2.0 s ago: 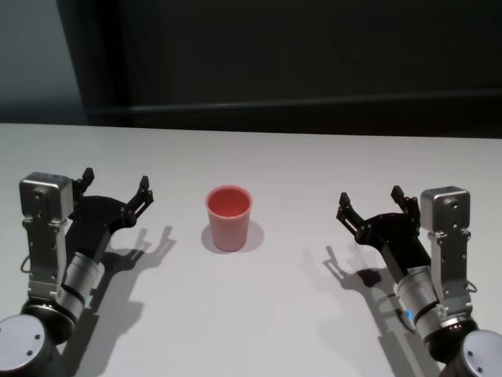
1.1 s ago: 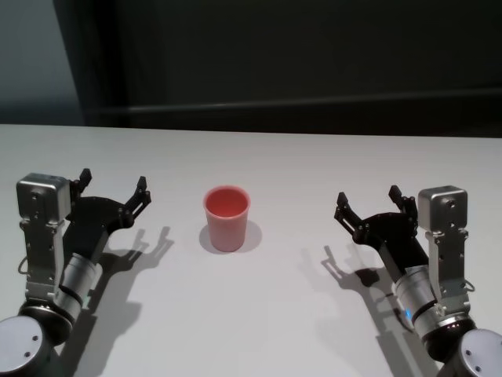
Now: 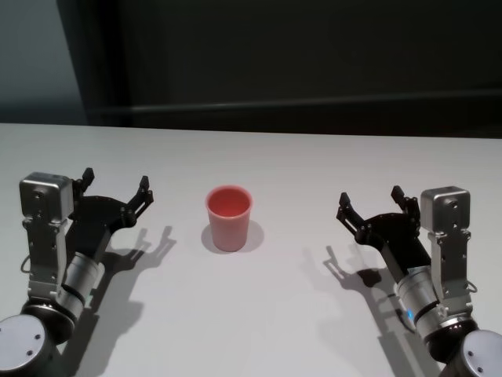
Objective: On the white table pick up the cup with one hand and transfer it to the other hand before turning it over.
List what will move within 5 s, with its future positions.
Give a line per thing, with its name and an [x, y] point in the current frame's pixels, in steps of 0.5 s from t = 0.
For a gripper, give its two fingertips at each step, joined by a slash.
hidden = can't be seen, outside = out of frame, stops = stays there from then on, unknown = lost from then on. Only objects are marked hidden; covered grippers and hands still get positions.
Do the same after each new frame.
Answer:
robot's left gripper: [92, 172]/[143, 180] [92, 172]/[143, 180] [92, 172]/[143, 180] [92, 168]/[143, 176] [96, 146]/[146, 159] [105, 113]/[153, 138] [128, 95]/[170, 135] [158, 104]/[186, 156] [189, 130]/[198, 187] [208, 158]/[201, 212] [218, 180]/[199, 229]

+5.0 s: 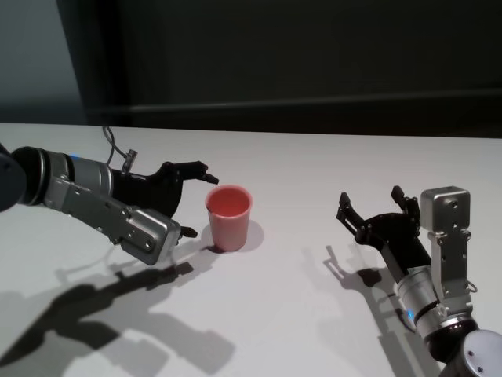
pink plastic cup: [228, 218] [228, 218] [228, 218] [228, 218] [228, 218] [228, 218] [229, 218] [232, 212] [232, 178] [231, 112] [244, 84]
robot's left gripper: [218, 180]/[199, 229] [224, 191]/[199, 236] [224, 198]/[196, 239] [232, 201]/[201, 240] [241, 206]/[209, 243] [242, 216]/[215, 245] [238, 226]/[222, 243] [232, 226]/[227, 232] [235, 196]/[233, 199] [241, 134]/[241, 138] [254, 106]/[255, 109]

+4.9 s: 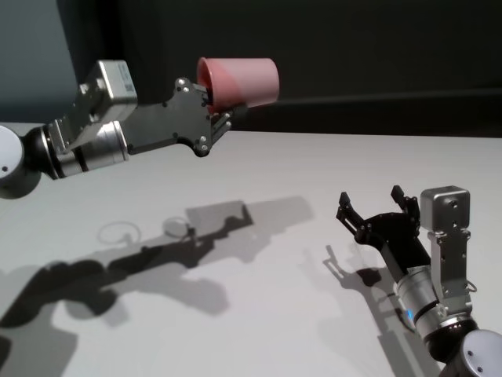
pink plastic cup: [238, 83] [268, 89] [285, 91] [278, 89] [269, 94] [259, 101] stops
robot's left gripper: [250, 108]/[251, 111] [276, 106]/[277, 110] [293, 109]/[294, 112] [287, 108]/[288, 112] [277, 113]/[278, 117] [267, 119]/[268, 123] stops
robot's right gripper: [345, 193]/[394, 188] [345, 193]/[394, 188] [345, 193]/[394, 188] [345, 193]/[394, 188] [345, 193]/[394, 188] [345, 193]/[394, 188] [345, 193]/[394, 188] [340, 192]/[388, 187] [326, 184]/[367, 185] [320, 159]/[347, 169] [313, 135]/[327, 151]

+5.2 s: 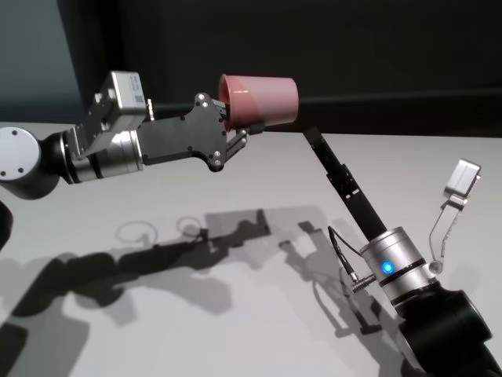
robot's right gripper: [312, 130]/[323, 147] [310, 120]/[317, 141] [305, 110]/[312, 130] [310, 103]/[314, 125] [305, 100]/[307, 123] [296, 95]/[295, 118] [295, 91]/[291, 115] [292, 88]/[287, 112] [287, 85]/[281, 109] [282, 81]/[275, 105] [279, 79]/[271, 102]

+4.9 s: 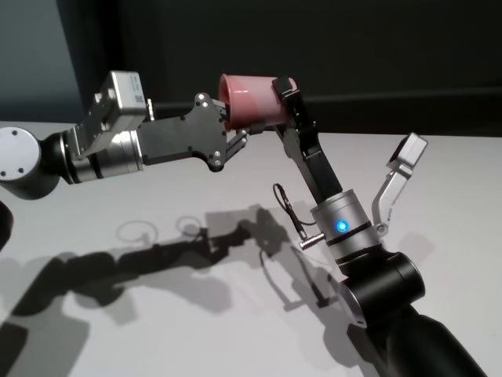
robot's left gripper: [264, 120]/[265, 124] [264, 120]/[265, 124] [264, 120]/[265, 124] [264, 120]/[265, 124] [264, 120]/[265, 124] [265, 119]/[266, 124] [266, 113]/[270, 129] [264, 105]/[273, 140] [254, 102]/[266, 153] [230, 104]/[245, 160] [185, 98]/[211, 148]

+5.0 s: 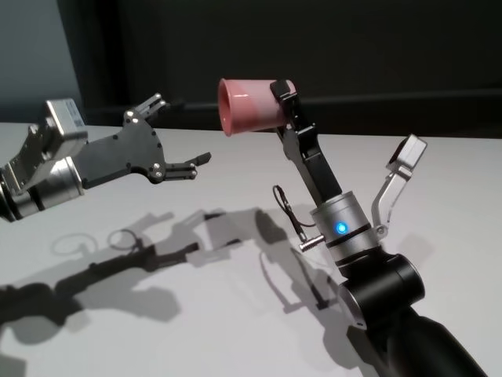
pink plastic cup: [256, 105] [256, 105] [255, 105] [254, 105] [255, 105] [256, 105] [256, 105] [255, 105] [256, 107] [263, 114] [270, 129]
robot's left gripper: [185, 98]/[211, 148] [121, 90]/[163, 125] [77, 116]/[124, 136] [73, 141]/[120, 157] [87, 153]/[134, 169] [102, 158]/[149, 173] [122, 157]/[167, 172] [135, 155]/[179, 173] stops
robot's right gripper: [276, 82]/[270, 100] [276, 82]/[270, 100] [276, 82]/[270, 100] [276, 82]/[270, 100] [276, 82]/[270, 100] [276, 82]/[270, 100] [276, 82]/[270, 100] [276, 82]/[270, 100] [277, 83]/[271, 101] [280, 90]/[280, 108] [269, 112]/[286, 123]

